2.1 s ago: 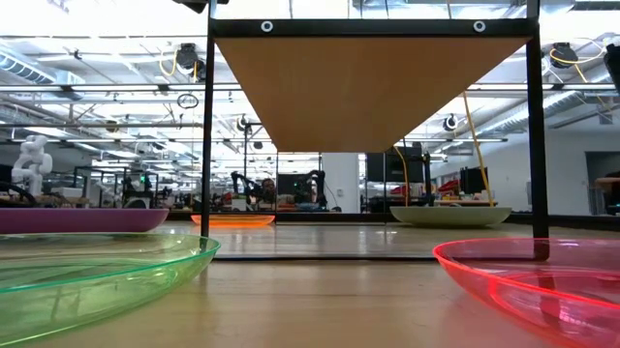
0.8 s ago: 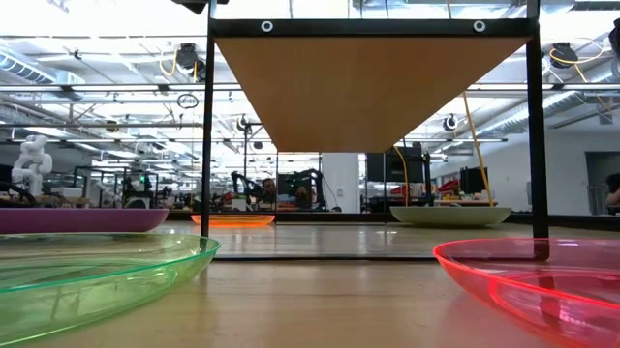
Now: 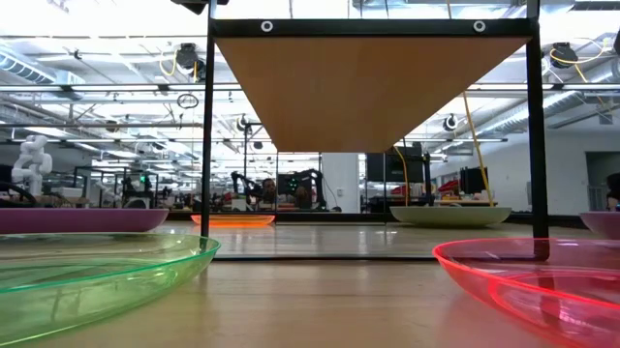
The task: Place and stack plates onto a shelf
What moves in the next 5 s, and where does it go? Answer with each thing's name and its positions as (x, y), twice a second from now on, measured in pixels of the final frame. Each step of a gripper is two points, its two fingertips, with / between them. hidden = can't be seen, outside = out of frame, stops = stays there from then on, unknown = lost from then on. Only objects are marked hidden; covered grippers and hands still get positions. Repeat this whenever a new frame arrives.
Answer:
purple plate: (606, 224) (609, 224) (605, 221) (588, 201) (567, 155) (538, 85) hidden hidden hidden hidden hidden
robot's left gripper: (229, 1)/outside (229, 1)/outside (229, 1)/outside (229, 1)/outside (229, 1)/outside (229, 1)/outside (229, 1)/outside (226, 5)/(223, 1) (213, 0)/outside stops
robot's right gripper: outside outside outside outside outside (569, 87)/(569, 87) (496, 71)/(496, 71) (406, 69)/(406, 69) (356, 76)/(356, 76) (354, 85)/(354, 85) (362, 101)/(361, 101)

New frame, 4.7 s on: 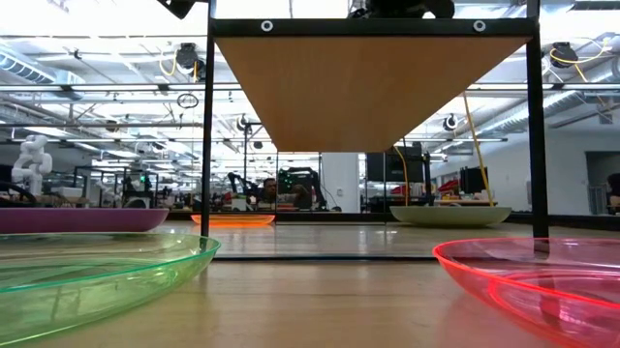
robot's left gripper: outside outside outside (216, 2)/outside (200, 22)/(197, 19) (191, 70)/(189, 68) (179, 129)/(177, 128) (197, 139)/(197, 139) (204, 139)/(204, 139) (202, 146)/(202, 147) (202, 161)/(202, 162)
robot's right gripper: (355, 87)/(355, 87) (361, 102)/(359, 101) (356, 91)/(354, 90) (363, 35)/(357, 35) (416, 1)/(408, 9) (455, 17)/(448, 26) (458, 10)/(450, 23) (458, 10)/(450, 23) (461, 26)/(453, 37) (454, 17)/(447, 29) (451, 17)/(445, 29)

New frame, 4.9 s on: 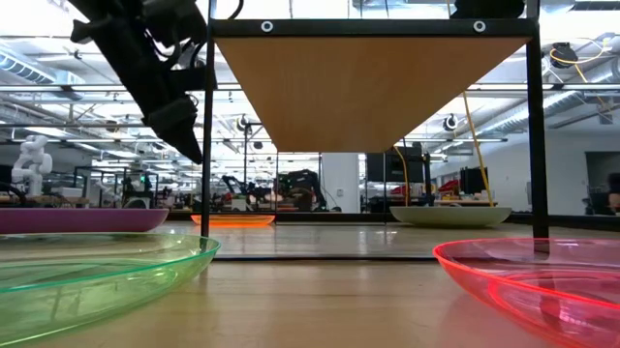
purple plate: (74, 219) (74, 219) (74, 219) (80, 203) (88, 195) (87, 220) (89, 220) (89, 220) (89, 220) (89, 220) (89, 214)
robot's left gripper: (202, 161)/(203, 162) (208, 167)/(209, 173) (215, 188)/(211, 200) (213, 207)/(208, 221) (214, 201)/(209, 215) (213, 199)/(210, 212) (210, 203)/(208, 216) (203, 178)/(202, 188) (207, 189)/(209, 198) (208, 202)/(207, 213) (214, 211)/(212, 222)

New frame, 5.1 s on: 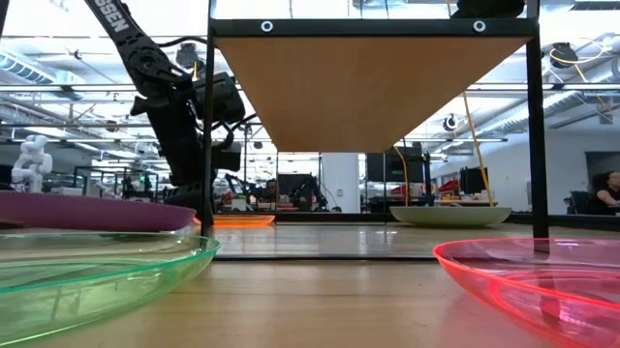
purple plate: (89, 213) (103, 220) stops
translucent orange plate: (233, 220) (232, 219) (216, 212) (212, 161) (220, 107) hidden hidden hidden hidden (339, 12) (344, 12)
robot's left gripper: (215, 212)/(212, 223) (211, 216)/(210, 219) (206, 214)/(206, 214) (197, 164)/(197, 164) (203, 84)/(203, 84) (220, 16)/(220, 16) outside outside outside outside outside
robot's right gripper: (454, 19)/(447, 30) (454, 19)/(447, 30) (454, 19)/(447, 30) (453, 16)/(446, 28) (448, 22)/(443, 32) (415, 88)/(416, 88) (409, 113)/(409, 113) (405, 114)/(405, 114) (406, 113)/(406, 113) (423, 92)/(423, 92) (425, 91)/(425, 91)

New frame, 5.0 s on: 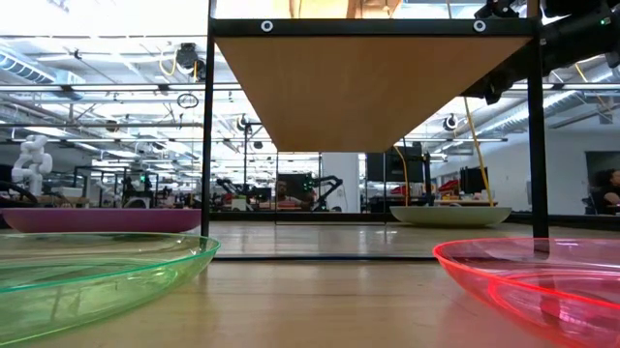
opaque pale green plate: (450, 216) (450, 216) (450, 216) (450, 216) (451, 213) (453, 211) (457, 216) (460, 216) (468, 210) (457, 184) (455, 136)
robot's left gripper: outside outside outside outside outside outside outside outside outside outside (288, 7)/(286, 4)
robot's right gripper: (425, 91)/(425, 91) (425, 91)/(425, 91) (428, 101)/(428, 101) (451, 169)/(451, 169) (463, 200)/(463, 195) (456, 202)/(457, 195) (457, 204)/(456, 198) (464, 214)/(463, 210) (462, 210)/(462, 210) (446, 184)/(446, 184) (437, 134)/(437, 134)

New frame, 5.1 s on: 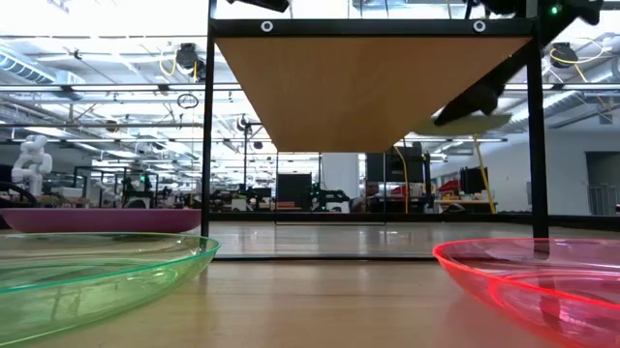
robot's left gripper: (286, 8)/(283, 5) (265, 13)/(261, 8) (263, 16)/(259, 11) (260, 21)/(256, 16) (260, 20)/(256, 16) (256, 26)/(252, 22) (254, 27)/(250, 23) (253, 27)/(249, 24) (254, 27)/(249, 24) (249, 29)/(244, 26) (229, 11)/(224, 5)
robot's right gripper: (433, 124)/(433, 123) (394, 68)/(394, 68) (350, 64)/(350, 64) (332, 85)/(332, 85) (331, 84)/(331, 83) (331, 85)/(332, 82) (340, 47)/(341, 44) outside outside outside outside

